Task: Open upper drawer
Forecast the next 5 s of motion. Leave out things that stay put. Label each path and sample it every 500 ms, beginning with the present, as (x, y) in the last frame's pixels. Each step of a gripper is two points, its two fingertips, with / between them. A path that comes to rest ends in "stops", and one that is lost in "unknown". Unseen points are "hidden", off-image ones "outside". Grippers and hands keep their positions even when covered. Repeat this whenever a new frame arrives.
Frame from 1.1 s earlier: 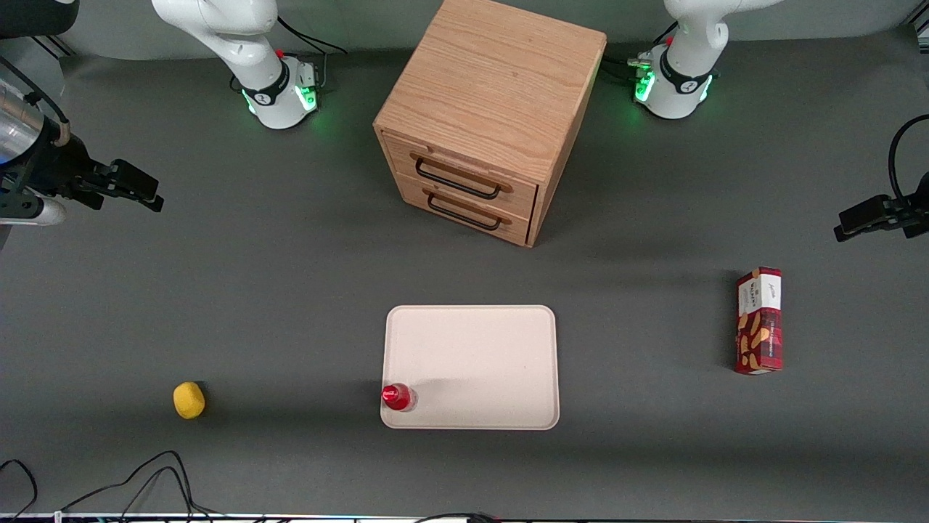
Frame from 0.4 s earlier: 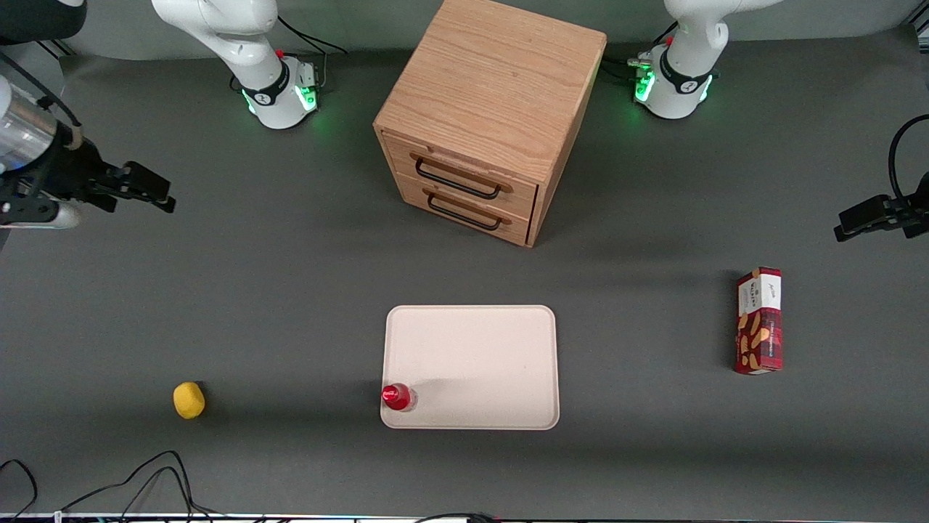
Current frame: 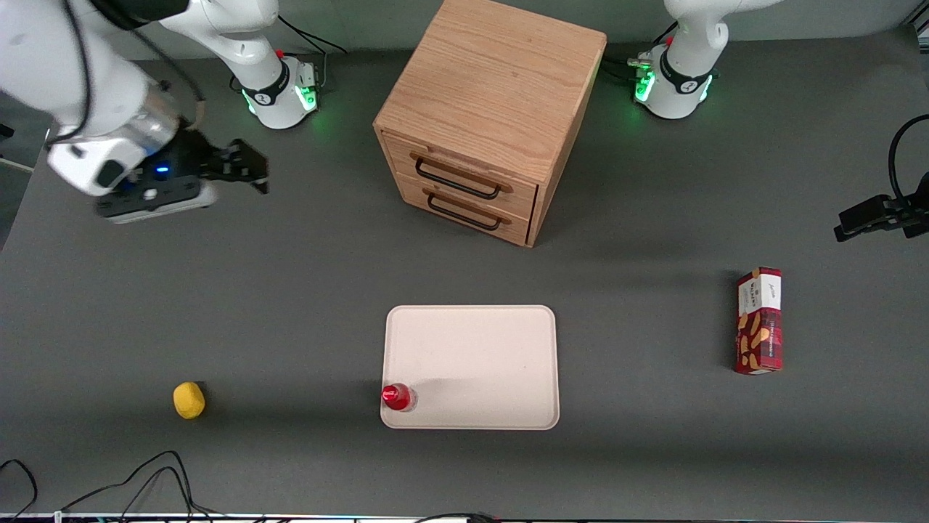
wooden upper drawer: (482, 115) (482, 115) (482, 115) (482, 115) (482, 115) (482, 115) (482, 115) (481, 119) (474, 135) (464, 158) (454, 182)
gripper: (208, 202)/(263, 190) (335, 189)/(383, 159) (399, 203)/(427, 157) (417, 204)/(439, 159) (429, 208)/(446, 164) (437, 217)/(454, 174) (440, 224)/(456, 182) (441, 231)/(456, 189) (426, 251)/(442, 209) (415, 274)/(433, 232) (400, 301)/(422, 258)

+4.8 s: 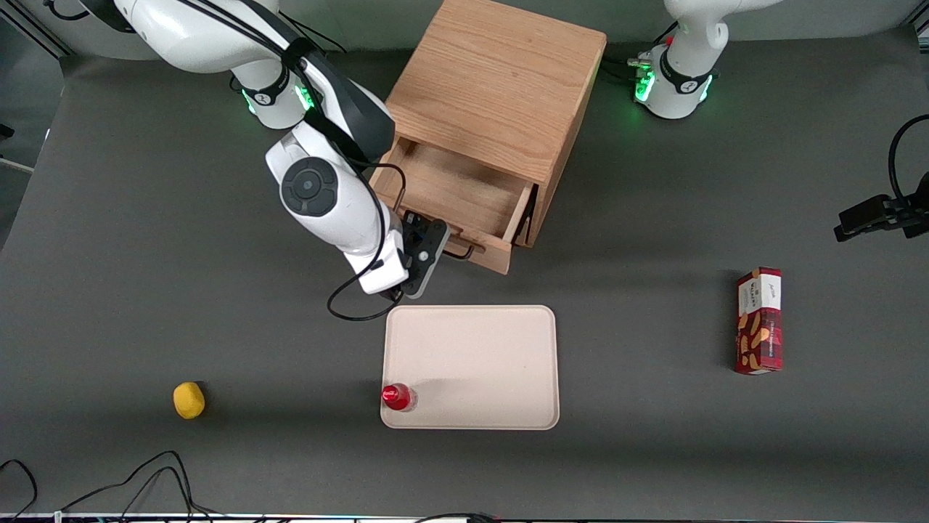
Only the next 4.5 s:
wooden upper drawer: (459, 171) (448, 194) (441, 212) (435, 225) stops
gripper: (407, 288)/(427, 246) (395, 314)/(417, 272) (385, 331)/(409, 289) (371, 346)/(397, 304) (372, 348)/(397, 306) (371, 349)/(396, 306) (361, 345)/(389, 300) (214, 338)/(263, 294) (140, 249)/(195, 227) (101, 197)/(157, 196)

